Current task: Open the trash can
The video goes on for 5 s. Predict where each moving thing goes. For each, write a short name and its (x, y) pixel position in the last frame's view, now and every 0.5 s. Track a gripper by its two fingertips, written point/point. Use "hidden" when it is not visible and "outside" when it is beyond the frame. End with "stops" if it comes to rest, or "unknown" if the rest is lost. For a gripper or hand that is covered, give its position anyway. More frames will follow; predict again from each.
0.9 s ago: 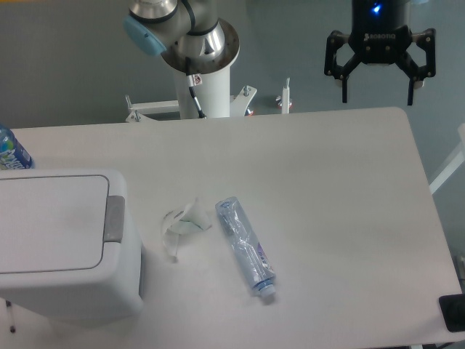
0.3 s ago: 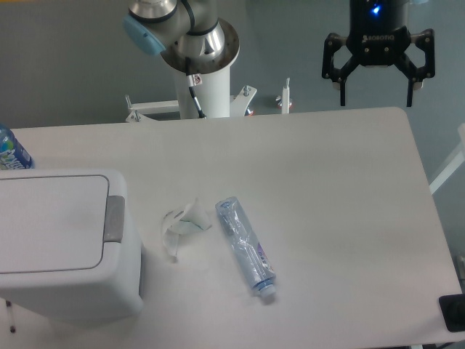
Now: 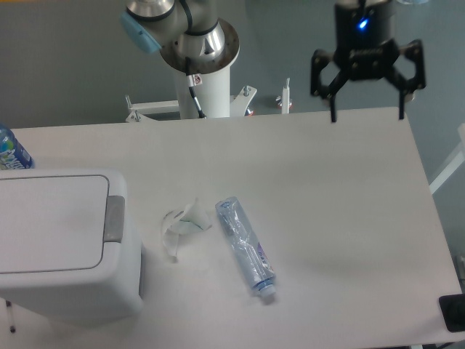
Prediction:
gripper: (399, 115)/(337, 119) (341, 157)/(281, 166) (238, 208)/(179, 217) (201, 223)/(143, 226) (189, 224)/(132, 227) (182, 224)/(126, 228) (180, 225)/(125, 229) (180, 225)/(124, 229) (178, 226)/(123, 230) (187, 223)/(126, 226) (308, 183)/(249, 195)

